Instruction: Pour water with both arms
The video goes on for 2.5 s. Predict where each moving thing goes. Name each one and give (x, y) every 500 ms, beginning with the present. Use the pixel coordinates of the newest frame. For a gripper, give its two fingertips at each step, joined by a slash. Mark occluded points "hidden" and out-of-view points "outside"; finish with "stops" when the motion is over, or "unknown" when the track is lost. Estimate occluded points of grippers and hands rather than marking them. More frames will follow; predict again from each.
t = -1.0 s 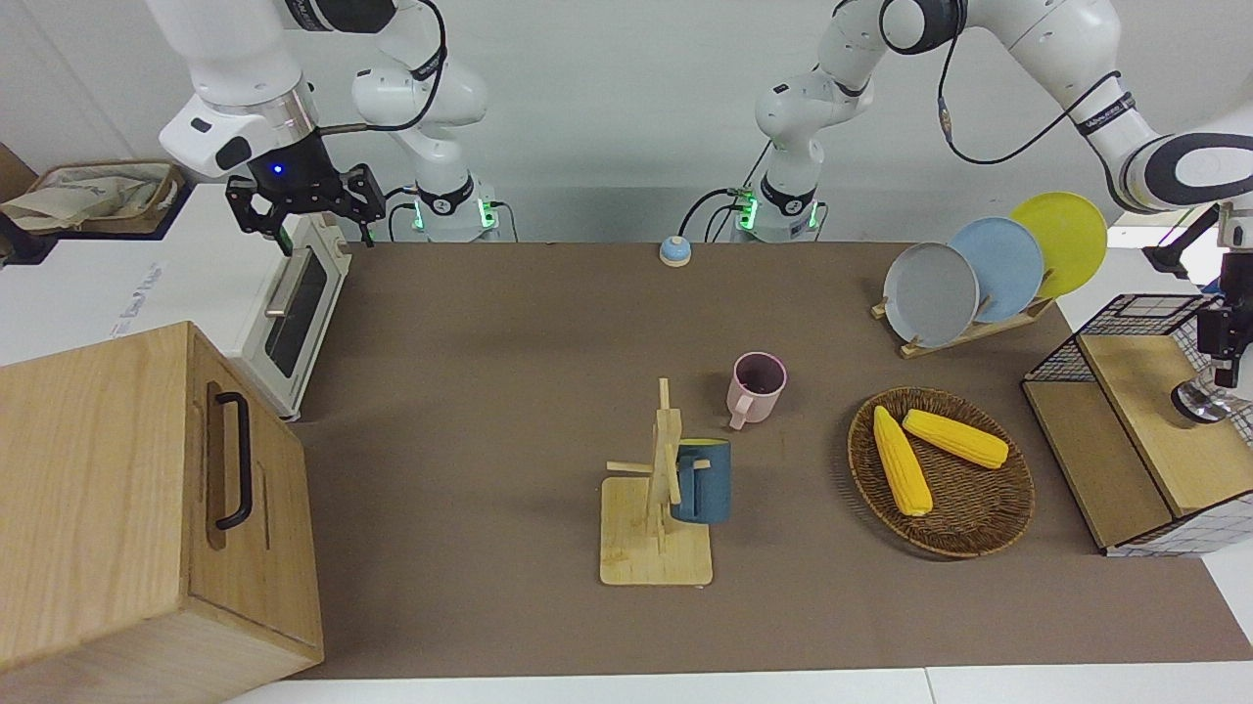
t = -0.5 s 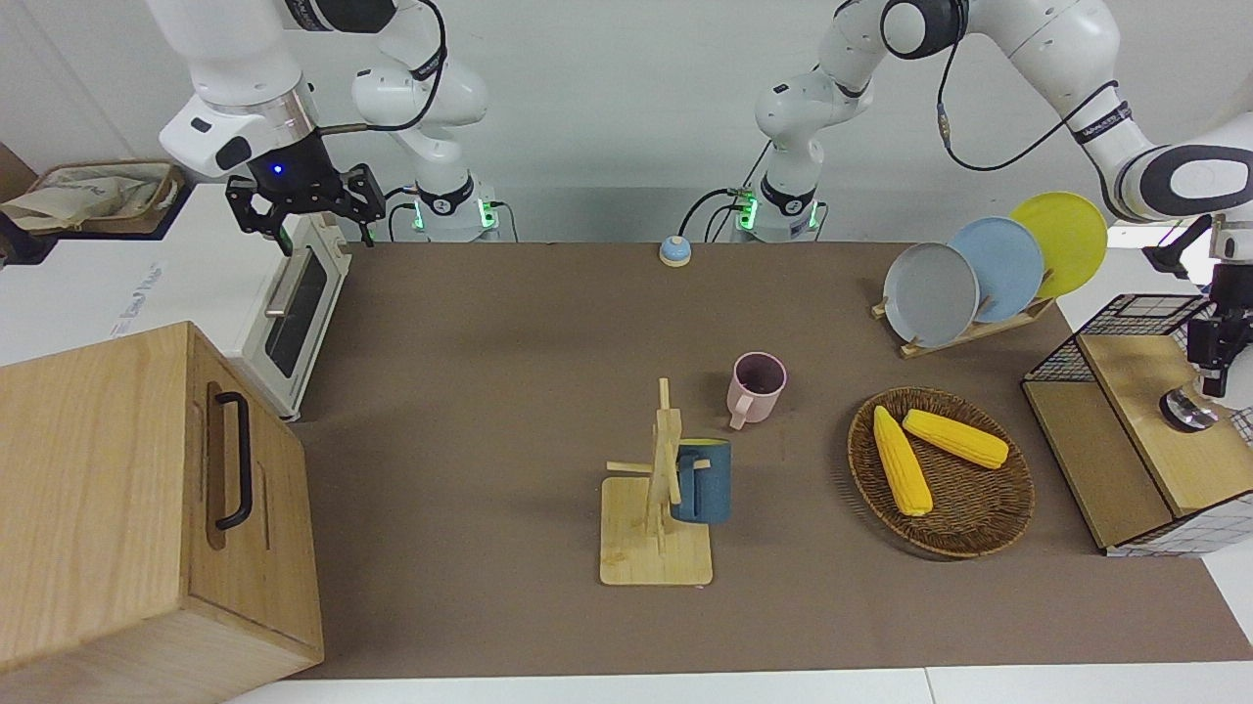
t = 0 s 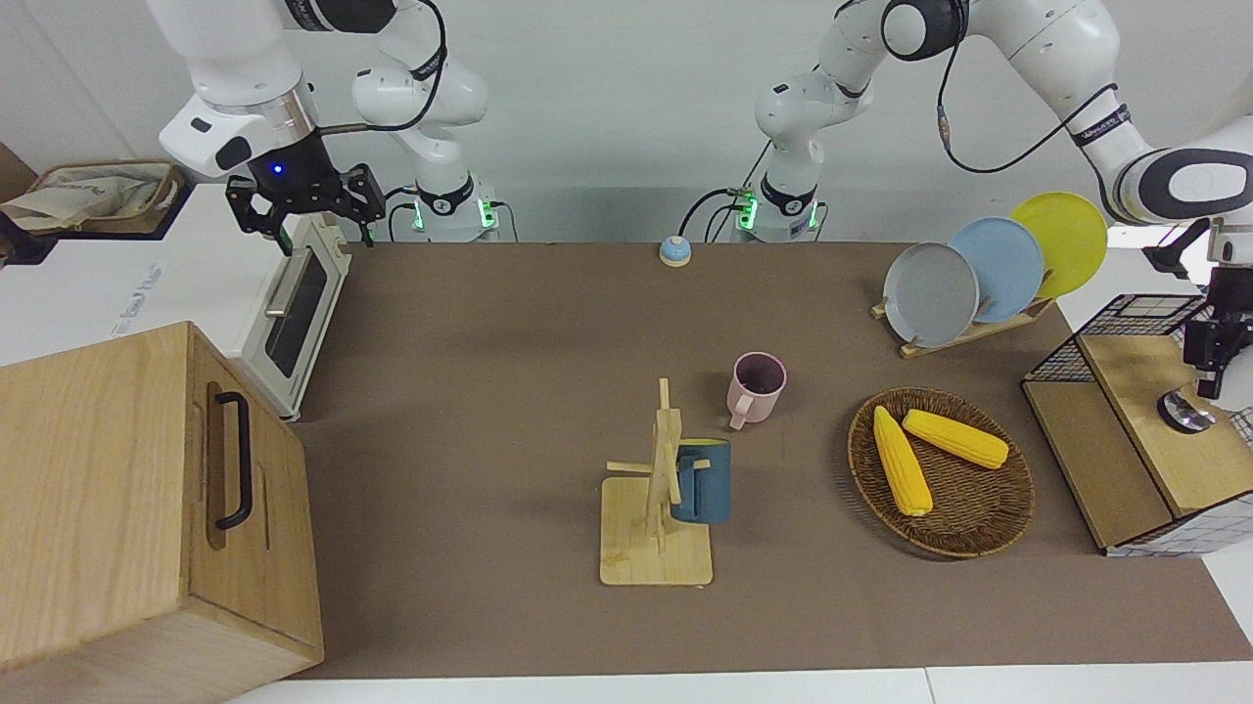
right gripper: (1208, 397)/(1224, 375) (1201, 390)/(1226, 367) (1184, 379)/(1229, 360) (1178, 341)/(1235, 332) (1151, 292)/(1216, 292) (1108, 266)/(1181, 274)

